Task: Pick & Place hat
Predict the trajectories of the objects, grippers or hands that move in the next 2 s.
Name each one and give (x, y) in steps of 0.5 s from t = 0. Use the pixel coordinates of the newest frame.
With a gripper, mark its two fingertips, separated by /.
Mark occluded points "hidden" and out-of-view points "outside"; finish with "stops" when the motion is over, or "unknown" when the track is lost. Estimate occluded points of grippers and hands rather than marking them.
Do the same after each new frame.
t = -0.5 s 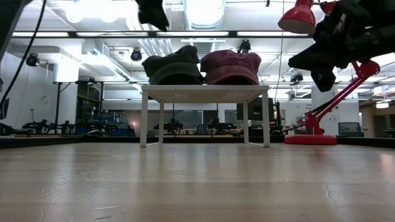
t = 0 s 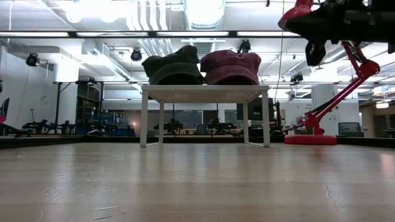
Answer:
robot's left gripper: outside (137, 0)/outside (82, 19)/(79, 5) (78, 11)/outside (108, 2)/outside
robot's right gripper: (285, 23)/(284, 25) (295, 6)/(294, 9) (314, 36)/(313, 38) (321, 48)/(319, 49) (319, 58)/(318, 59)

